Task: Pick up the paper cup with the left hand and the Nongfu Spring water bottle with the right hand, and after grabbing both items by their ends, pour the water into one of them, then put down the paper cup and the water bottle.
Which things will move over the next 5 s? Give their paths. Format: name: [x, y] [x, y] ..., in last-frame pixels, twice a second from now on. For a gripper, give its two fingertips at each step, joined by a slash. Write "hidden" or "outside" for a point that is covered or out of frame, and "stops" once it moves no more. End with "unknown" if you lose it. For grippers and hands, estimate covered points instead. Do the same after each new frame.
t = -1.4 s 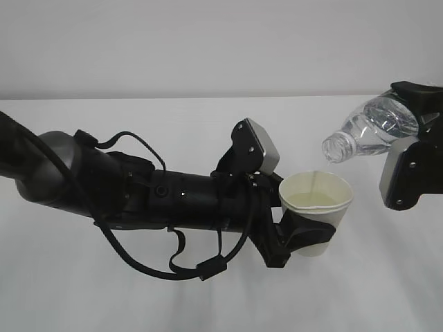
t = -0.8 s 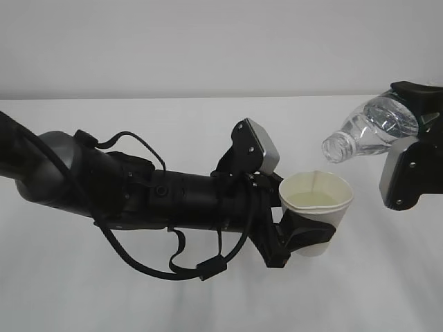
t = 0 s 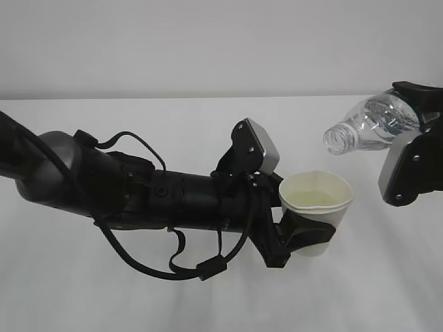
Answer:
white paper cup: [316, 213] [316, 213] [317, 212] [315, 205] [315, 202] [314, 201] [314, 199] [313, 196] [312, 192] [310, 189] [310, 187]
clear water bottle with green label: [391, 120] [393, 114] [397, 108] [402, 103] [409, 92] [413, 92] [408, 110] [395, 126] [378, 133] [363, 130] [355, 128]
robot's left gripper: [315, 204]/[333, 231] [315, 204]/[333, 231] [318, 203]/[336, 231] [316, 197]/[335, 222] [315, 193]/[335, 217] [315, 193]/[335, 217] [314, 192]/[335, 216] [313, 187]/[334, 211] [312, 184]/[333, 207] [311, 181]/[332, 204] [310, 179]/[331, 201]
robot's right gripper: [389, 116]/[399, 86] [386, 116]/[402, 86] [384, 115]/[404, 87] [387, 113]/[409, 87] [384, 110]/[411, 90] [384, 108]/[412, 96] [375, 140]/[401, 133] [364, 161]/[388, 155] [348, 153]/[370, 149] [336, 149]/[357, 145] [329, 143]/[349, 139]

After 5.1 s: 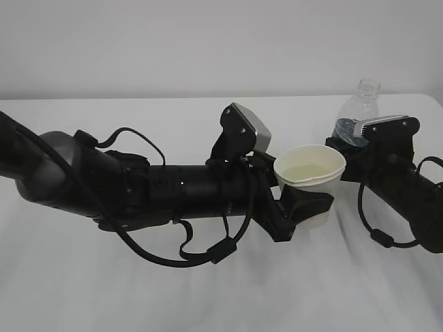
white paper cup: [309, 186] [309, 186] [309, 186] [309, 186] [309, 185] [309, 185] [309, 184] [308, 183] [308, 182] [306, 171] [290, 153]
clear water bottle with green label: [354, 128] [353, 132] [352, 134] [352, 136] [351, 137] [349, 139] [348, 141] stops
robot's left gripper: [310, 179]/[331, 201] [309, 179]/[331, 201] [309, 179]/[331, 200] [309, 179]/[331, 200] [309, 179]/[331, 200] [309, 179]/[331, 200] [308, 177]/[330, 198] [308, 176]/[330, 197] [308, 176]/[330, 197] [304, 165]/[327, 185] [292, 147]/[314, 169]
robot's right gripper: [329, 145]/[349, 140] [328, 148]/[348, 143] [326, 148]/[349, 143] [325, 148]/[350, 143] [323, 148]/[351, 142] [319, 149]/[349, 141] [325, 148]/[357, 140] [330, 154]/[363, 146] [340, 170]/[375, 161] [358, 171]/[396, 161] [366, 159]/[406, 147]

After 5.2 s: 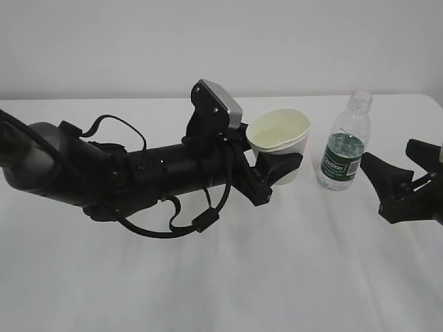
white paper cup: [280, 146] [237, 159] [195, 172] [167, 171] [141, 165] [122, 163] [114, 161] [114, 154] stops
robot's left gripper: [280, 140]/[301, 159] [252, 153]/[272, 171] [196, 167]/[216, 179] [162, 170]/[185, 180] [134, 164]/[159, 168] [118, 167]/[144, 170] [112, 161]/[137, 163] [112, 155]/[137, 157] [113, 156]/[142, 159] [114, 157]/[146, 161] [107, 166]/[140, 170]

